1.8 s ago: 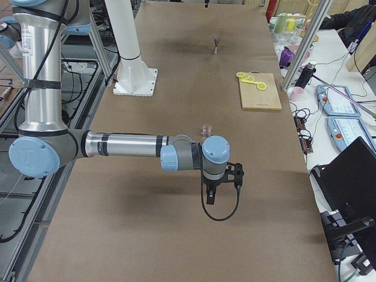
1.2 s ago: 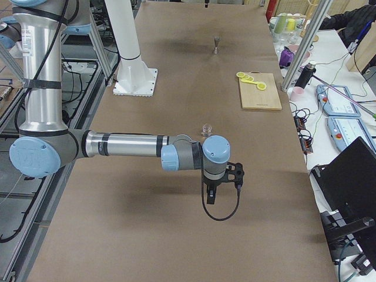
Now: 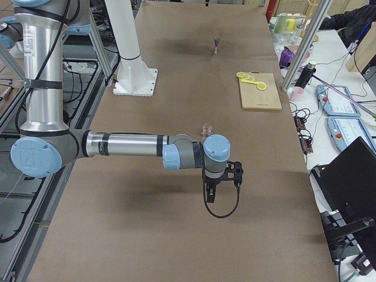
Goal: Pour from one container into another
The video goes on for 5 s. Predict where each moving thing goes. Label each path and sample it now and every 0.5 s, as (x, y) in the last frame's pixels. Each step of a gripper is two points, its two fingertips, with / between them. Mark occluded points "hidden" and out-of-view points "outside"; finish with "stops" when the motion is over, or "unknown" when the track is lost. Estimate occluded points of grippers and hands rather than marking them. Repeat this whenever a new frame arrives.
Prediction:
robot's left gripper: (208, 4)/(206, 8) (208, 4)/(206, 8) (208, 2)/(206, 7) (205, 1)/(203, 6) (200, 1)/(199, 5) stops
robot's right gripper: (211, 179)/(210, 199) (211, 179)/(210, 199) (211, 179)/(210, 199) (211, 179)/(210, 199) (211, 179)/(210, 199) (211, 179)/(210, 199) (211, 179)/(210, 199) (211, 177)/(211, 197) (212, 175)/(212, 194) (218, 166)/(220, 185) (227, 147)/(233, 165)

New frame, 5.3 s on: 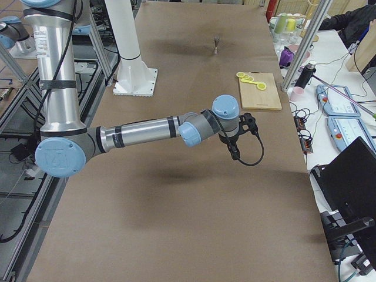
robot's left gripper: (201, 0)/(200, 5) (201, 1)/(200, 5) (201, 1)/(200, 5) (202, 2)/(202, 6) (209, 2)/(210, 6) (214, 9)/(212, 12) (213, 11)/(208, 16) (214, 14)/(209, 21) (208, 17)/(204, 25) (201, 24)/(200, 31) (200, 32)/(200, 39)
robot's right gripper: (227, 140)/(235, 157) (219, 131)/(230, 145) (206, 128)/(220, 139) (195, 132)/(211, 139) (192, 140)/(208, 144) (198, 140)/(214, 143) (204, 136)/(219, 139) (202, 134)/(217, 136) (203, 131)/(218, 134) stops

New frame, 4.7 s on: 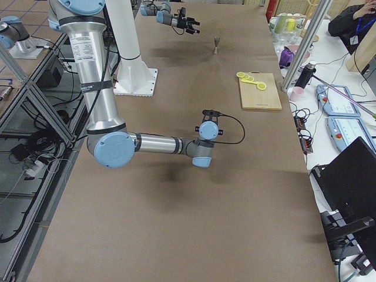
steel jigger: (216, 45) (216, 45) (216, 45) (218, 45) (220, 44) (223, 44) (221, 48) (219, 53) (217, 56) (215, 59) hidden
robot's left gripper: (200, 26)/(200, 33) (201, 35)/(202, 42) (209, 41)/(211, 47) (217, 45)/(220, 51) (224, 43)/(225, 45) (227, 44)/(228, 45) (229, 48)/(230, 50) (223, 56)/(223, 58) (220, 59)/(220, 62) (221, 60)/(221, 63) (228, 57)/(228, 60)
robot's right gripper: (202, 130)/(217, 132) (203, 129)/(217, 131) (202, 129)/(217, 131) (201, 130)/(214, 132) (201, 131)/(212, 132) (203, 131)/(211, 132) (207, 130)/(215, 131) (218, 124)/(226, 126) (225, 108)/(233, 110) (227, 88)/(236, 90) (224, 77)/(232, 79)

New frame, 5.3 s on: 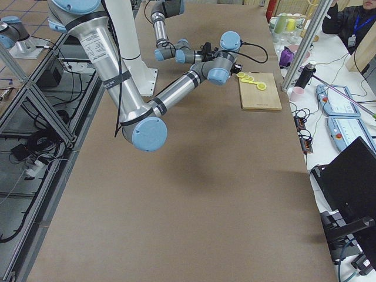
small clear glass cup: hidden hidden (234, 60) (234, 58) (233, 56) (233, 56) (233, 56) (232, 55) (231, 55) stops
robot's right gripper: (223, 72)/(231, 74) (225, 67)/(233, 68) (228, 65)/(237, 66) (230, 60)/(238, 61) (228, 60)/(236, 61) (229, 60)/(237, 61) (228, 60)/(236, 61) (227, 59)/(235, 60) (227, 57)/(235, 58) (223, 58)/(231, 59) (223, 58)/(231, 59)

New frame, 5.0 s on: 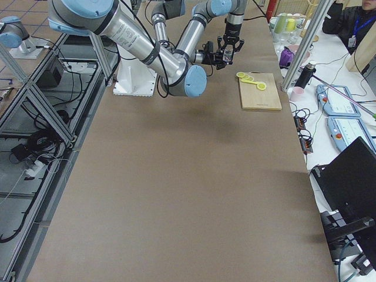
small clear glass cup: (228, 54) (228, 54) (229, 53) (230, 54) (230, 56) (234, 54) (235, 58) (234, 69) (233, 81) (232, 88) hidden
steel jigger: (225, 61) (226, 61) (226, 61) (226, 61) (226, 61) (227, 60) (227, 57) (229, 51) (230, 45) (230, 40) (227, 36)
robot's left gripper: (232, 61)/(233, 64) (233, 61)/(233, 63) (233, 60)/(233, 63) (233, 60)/(234, 63) (233, 60)/(234, 62) (233, 60)/(234, 63) (238, 59)/(238, 62) (243, 55)/(243, 58) (240, 48)/(240, 50) (234, 42)/(234, 44) (232, 38)/(231, 41)
robot's right gripper: (223, 58)/(231, 59) (223, 58)/(231, 59) (224, 58)/(232, 58) (224, 58)/(232, 59) (225, 60)/(233, 61) (228, 58)/(237, 59) (231, 57)/(240, 57) (234, 64)/(243, 64) (231, 78)/(240, 78) (223, 97)/(233, 97) (222, 115)/(231, 115)

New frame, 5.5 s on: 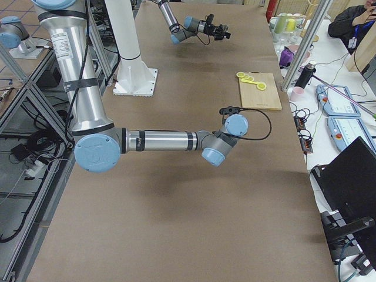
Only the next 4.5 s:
steel jigger: (224, 33) (217, 33) (210, 33) (204, 32) (203, 32) stops
robot's left gripper: (230, 37)/(229, 39) (223, 35)/(223, 37) (217, 36)/(217, 38) (210, 34)/(211, 36) (210, 30)/(210, 32) (209, 32)/(210, 33) (209, 34)/(210, 36) (209, 36)/(210, 37) (209, 35)/(210, 38) (206, 33)/(208, 39)
robot's right gripper: (224, 135)/(233, 134) (225, 144)/(234, 142) (224, 141)/(233, 141) (223, 143)/(232, 143) (227, 143)/(236, 142) (229, 143)/(238, 142) (229, 144)/(237, 143) (227, 143)/(236, 142) (226, 141)/(234, 139) (225, 140)/(233, 139)

